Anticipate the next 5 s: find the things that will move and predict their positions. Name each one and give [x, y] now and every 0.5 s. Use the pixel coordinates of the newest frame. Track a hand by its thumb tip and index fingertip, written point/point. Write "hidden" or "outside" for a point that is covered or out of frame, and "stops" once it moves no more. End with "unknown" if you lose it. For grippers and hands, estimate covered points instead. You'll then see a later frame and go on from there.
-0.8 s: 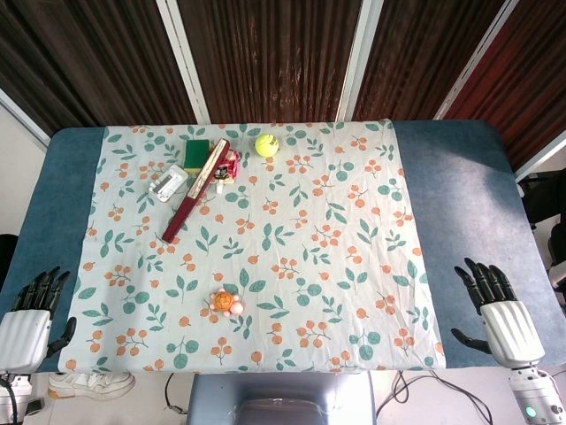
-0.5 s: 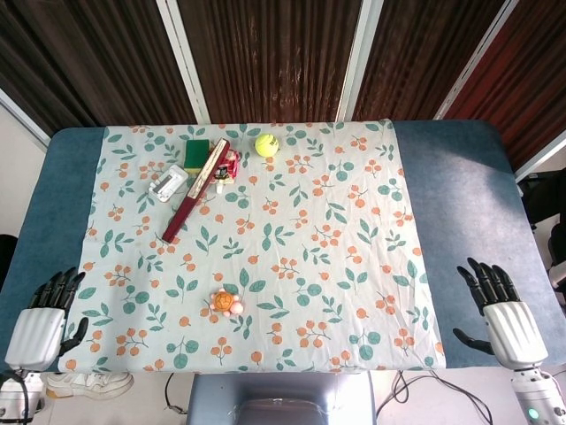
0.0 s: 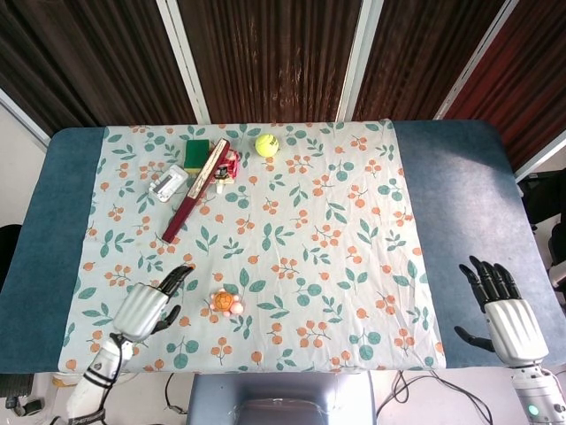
orange and pink toy turtle: [225, 303] [225, 303] [225, 303] [222, 300] [218, 300] stops
left robot hand: [178, 306]/[192, 268] [204, 310]/[218, 283] [223, 313]/[236, 295] [222, 309]/[230, 295] [219, 308]/[228, 293] [218, 312]/[231, 293] [216, 316]/[230, 294] [213, 314]/[222, 296] [214, 312]/[222, 295] [215, 314]/[232, 286] [154, 311]/[161, 271]
right robot hand: [455, 328]/[460, 266] [464, 326]/[474, 263] [471, 324]/[485, 260] [472, 324]/[486, 259] [472, 324]/[486, 259] [470, 325]/[485, 260] [470, 325]/[484, 260] [470, 325]/[483, 260] [470, 325]/[484, 260] [471, 325]/[485, 260] [468, 328]/[480, 264]

